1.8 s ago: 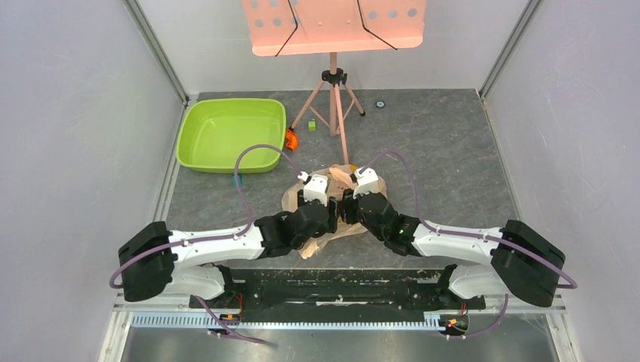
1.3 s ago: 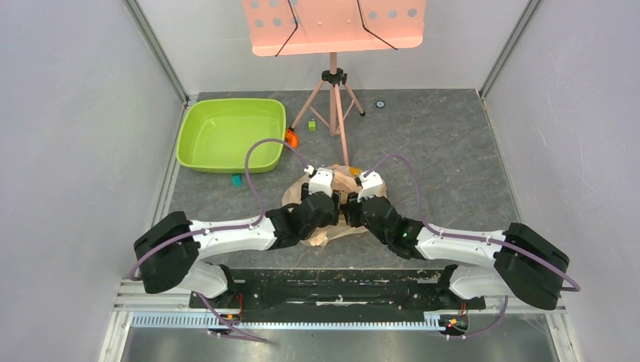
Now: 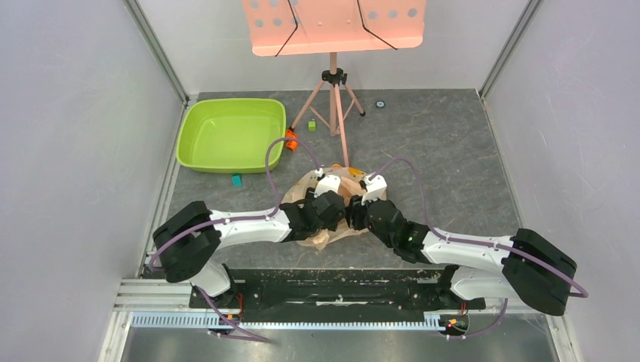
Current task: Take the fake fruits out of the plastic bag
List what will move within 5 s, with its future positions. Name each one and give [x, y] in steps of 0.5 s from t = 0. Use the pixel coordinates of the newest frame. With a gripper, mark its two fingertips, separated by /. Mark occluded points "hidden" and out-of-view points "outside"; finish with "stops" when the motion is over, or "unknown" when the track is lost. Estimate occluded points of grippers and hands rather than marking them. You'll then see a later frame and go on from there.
translucent orange plastic bag: [333, 207] [327, 210] [320, 213] [324, 214] [325, 217] [324, 223] [326, 226] [327, 231] stops
red apple: hidden hidden hidden hidden hidden hidden [319, 241] [318, 244] hidden hidden [297, 187]
pink peach: hidden hidden [331, 195] [332, 196] [333, 199] [334, 205] [335, 210] stops
yellow mango: hidden hidden hidden hidden hidden [354, 209] [355, 217] [355, 222] stops
robot's left gripper: [318, 211]/[334, 216] [311, 200]/[327, 203] [308, 205]/[324, 209] [308, 207]/[323, 211] [309, 212]/[325, 216] [310, 223]/[325, 225] [306, 222]/[327, 225] [305, 230]/[325, 235] [302, 241]/[325, 249] [302, 240]/[323, 247] [299, 212]/[321, 219]
robot's right gripper: [342, 208]/[350, 205] [345, 207]/[353, 204] [334, 224]/[347, 212] [332, 245]/[339, 219] [333, 233]/[333, 230] [330, 254]/[330, 253] [328, 271]/[328, 270] [331, 282]/[330, 281] [331, 284]/[331, 284] [333, 283]/[333, 283] [334, 267]/[334, 266]

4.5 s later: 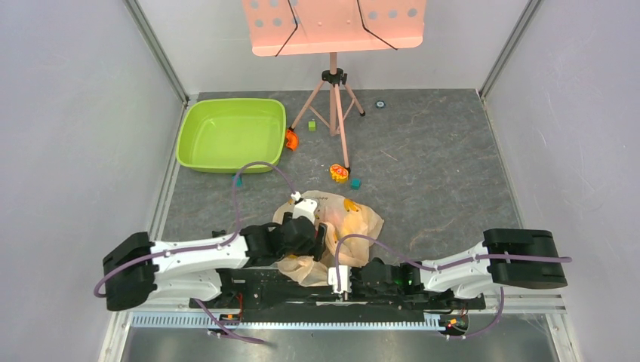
red apple: hidden [297, 187] [270, 166] [259, 149] [265, 148] stops
robot's left gripper: [302, 238]/[324, 246] [297, 209]/[320, 215] [252, 155]/[274, 148] [251, 155]/[270, 146] [258, 149]/[277, 140] [256, 154]/[277, 146] [246, 130]/[270, 119] [230, 132]/[249, 119] [282, 175]/[282, 175] [318, 228]/[318, 228] [316, 238]/[316, 238]
robot's right gripper: [333, 283]/[333, 282] [334, 265]/[334, 265] [326, 264]/[326, 264] [326, 265]/[326, 265] [326, 265]/[326, 265] [325, 265]/[326, 264] [322, 273]/[326, 253] [316, 266]/[322, 245] [318, 254]/[319, 253] [326, 241]/[326, 241] [333, 236]/[333, 236]

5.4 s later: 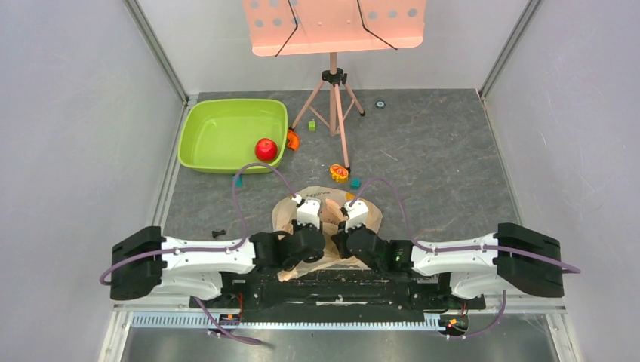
translucent orange plastic bag: [324, 230] [325, 230] [324, 224] [322, 220] [323, 221] [323, 221] [326, 219] stops
robot's left gripper: [322, 236]/[322, 236] [313, 242]/[313, 242] [313, 240]/[313, 240] [312, 239]/[312, 239] [311, 239]/[311, 239] [312, 235]/[312, 235] [309, 219]/[309, 219] [305, 200]/[305, 200] [300, 185]/[300, 185] [317, 199]/[317, 199] [320, 224]/[320, 224]
robot's right gripper: [332, 236]/[332, 235] [333, 236]/[333, 236] [346, 207]/[347, 207] [355, 177]/[358, 176] [348, 168]/[353, 166] [324, 214]/[325, 213] [339, 238]/[340, 238] [346, 249]/[347, 248] [341, 245]/[344, 243] [322, 220]/[328, 216] [323, 231]/[329, 228]

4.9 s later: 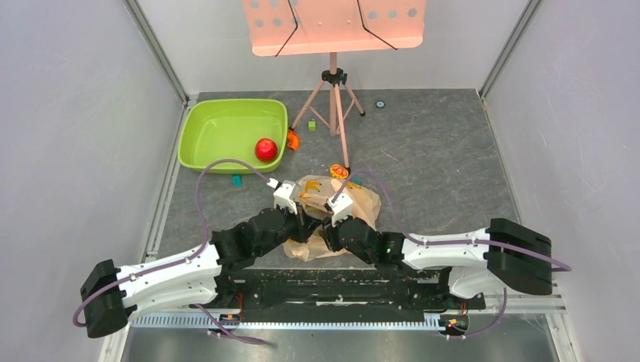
translucent orange plastic bag: [329, 217] [327, 215] [328, 211] [326, 208] [322, 204] [318, 195] [319, 194] [323, 198] [324, 201] stops
robot's left gripper: [320, 220]/[320, 220] [321, 229]/[321, 229] [314, 232]/[314, 232] [313, 230]/[313, 230] [312, 230]/[312, 230] [307, 227]/[307, 227] [303, 224]/[303, 224] [295, 213]/[315, 218] [302, 206]/[324, 219] [306, 202]/[328, 216] [309, 201]/[330, 214]
robot's right gripper: [319, 230]/[325, 226] [333, 217]/[347, 212] [326, 203]/[348, 195] [320, 198]/[346, 187] [313, 193]/[337, 181] [310, 184]/[334, 173] [318, 188]/[337, 178] [317, 194]/[335, 184] [310, 199]/[326, 191] [307, 209]/[319, 201] [305, 210]/[314, 204]

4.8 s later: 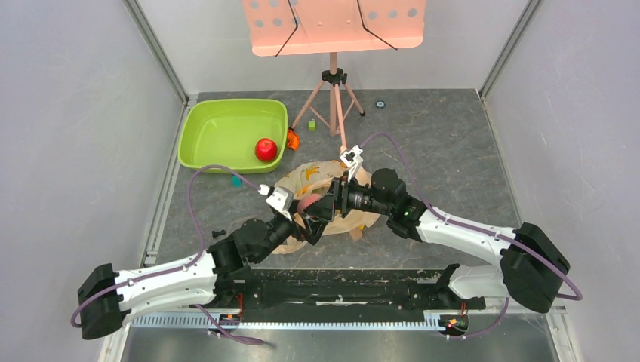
pink peach: [310, 204] [310, 203] [297, 179] [283, 155] [257, 128] hidden hidden [247, 149] [244, 149] hidden [244, 159]
robot's left gripper: [308, 201]/[330, 215] [311, 201]/[330, 213] [311, 204]/[330, 217] [296, 175]/[318, 182] [250, 140]/[270, 133] [237, 144]/[254, 134] [239, 154]/[256, 145] [235, 148]/[256, 136] [234, 136]/[257, 125] [291, 178]/[301, 178] [327, 216]/[335, 219]
robot's right gripper: [305, 210]/[314, 203] [305, 209]/[313, 203] [306, 208]/[320, 198] [334, 177]/[358, 169] [349, 194]/[374, 186] [355, 203]/[381, 193] [357, 205]/[382, 194] [359, 200]/[385, 186] [337, 197]/[354, 182] [322, 209]/[331, 202] [356, 221]/[366, 216]

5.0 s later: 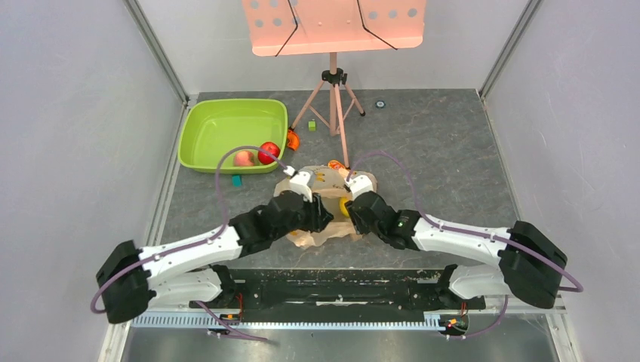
translucent orange plastic bag: [325, 204] [332, 212] [339, 212] [343, 208] [346, 203] [350, 200] [353, 199] [355, 201] [352, 203] [349, 205] [347, 206]
robot's left gripper: [324, 213]/[332, 215] [328, 222]/[336, 224] [325, 216]/[328, 217] [320, 218]/[322, 219] [320, 222]/[323, 222] [321, 224]/[323, 225] [322, 225]/[324, 225] [322, 225]/[324, 225] [322, 225]/[324, 225] [318, 219]/[322, 220] [302, 203]/[321, 207]
robot's right gripper: [353, 219]/[363, 213] [362, 224]/[373, 219] [335, 220]/[346, 215] [329, 202]/[343, 195] [338, 193]/[363, 184] [347, 193]/[374, 185] [357, 192]/[383, 188] [367, 194]/[383, 192] [357, 194]/[373, 189] [346, 214]/[357, 204] [347, 233]/[354, 220]

